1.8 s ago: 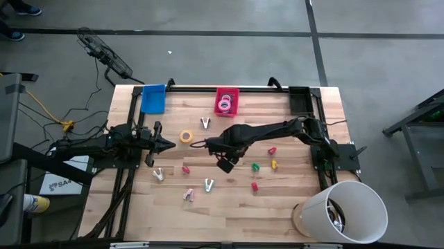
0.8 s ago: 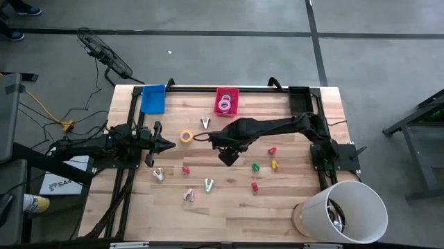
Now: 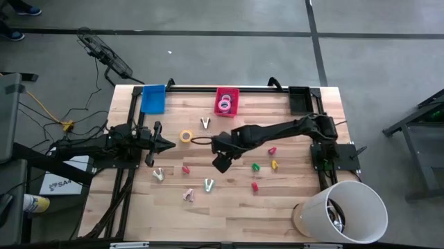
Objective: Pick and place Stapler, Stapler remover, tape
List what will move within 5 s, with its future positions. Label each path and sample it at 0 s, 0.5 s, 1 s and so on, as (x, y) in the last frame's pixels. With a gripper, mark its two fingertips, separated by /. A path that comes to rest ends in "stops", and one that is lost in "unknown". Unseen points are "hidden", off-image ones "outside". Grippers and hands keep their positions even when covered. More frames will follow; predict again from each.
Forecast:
robot's right gripper: (224, 160)/(231, 153) (245, 163)/(253, 157) (252, 167)/(260, 161) (252, 170)/(259, 164) (252, 170)/(259, 164) (255, 169)/(259, 165) (258, 164)/(260, 162) (262, 142)/(264, 140) (267, 122)/(269, 121) (279, 108)/(282, 108) (294, 115)/(297, 116)

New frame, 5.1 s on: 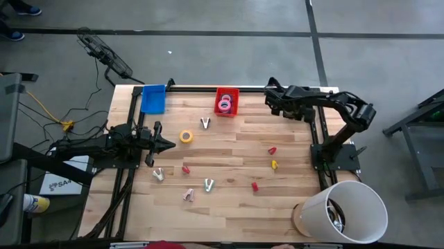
robot's right gripper: (295, 116)/(297, 116) (300, 107)/(302, 108) (299, 106)/(301, 107) (295, 107)/(300, 109) (292, 105)/(300, 108) (289, 103)/(297, 105) (272, 118)/(280, 117) (275, 136)/(277, 128) (278, 149)/(273, 142) (276, 151)/(270, 145) (274, 153)/(268, 147)

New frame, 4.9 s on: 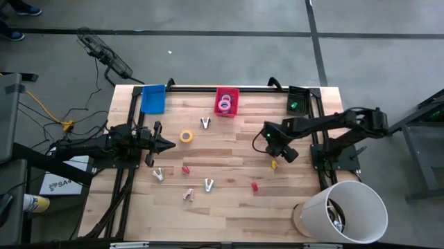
robot's right gripper: (275, 153)/(269, 147) (273, 153)/(268, 148) (271, 152)/(269, 150) (263, 143)/(264, 140) (262, 120)/(265, 119) (274, 110)/(277, 110) (288, 104)/(291, 106) (296, 104)/(299, 105) (296, 103)/(302, 106) (291, 105)/(298, 107) (282, 108)/(290, 109)

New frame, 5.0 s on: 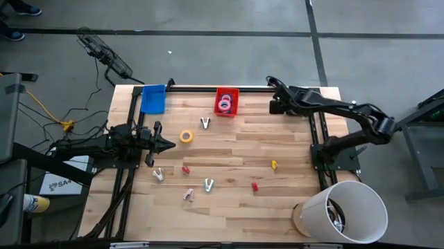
robot's right gripper: (282, 108)/(290, 109) (276, 119)/(283, 117) (274, 136)/(281, 133) (274, 149)/(281, 146) (274, 158)/(282, 156) (271, 162)/(279, 161) (270, 166)/(278, 165) (273, 166)/(277, 165) (272, 166)/(275, 165) (269, 153)/(271, 152) (274, 134)/(276, 134)

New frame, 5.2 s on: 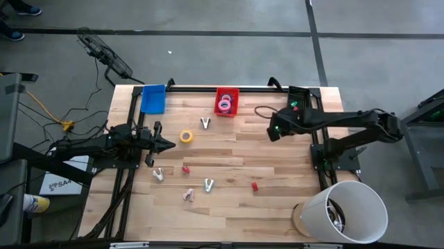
robot's right gripper: (282, 128)/(284, 127) (292, 126)/(295, 126) (294, 115)/(296, 116) (295, 108)/(297, 109) (294, 106)/(296, 108) (293, 105)/(297, 109) (290, 102)/(296, 106) (283, 104)/(290, 105) (268, 122)/(274, 119) (261, 146)/(266, 142) (259, 164)/(265, 162)

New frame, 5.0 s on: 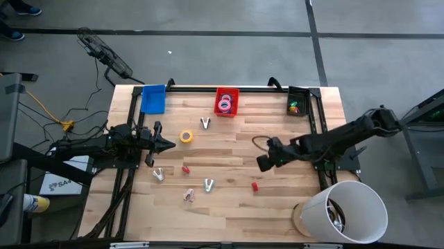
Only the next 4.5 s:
robot's right gripper: (259, 164)/(265, 162) (251, 177)/(257, 175) (251, 177)/(258, 175) (251, 182)/(258, 180) (253, 186)/(260, 183) (252, 186)/(259, 183) (251, 189)/(257, 186) (253, 187)/(255, 186) (250, 177)/(252, 176) (259, 140)/(262, 139)

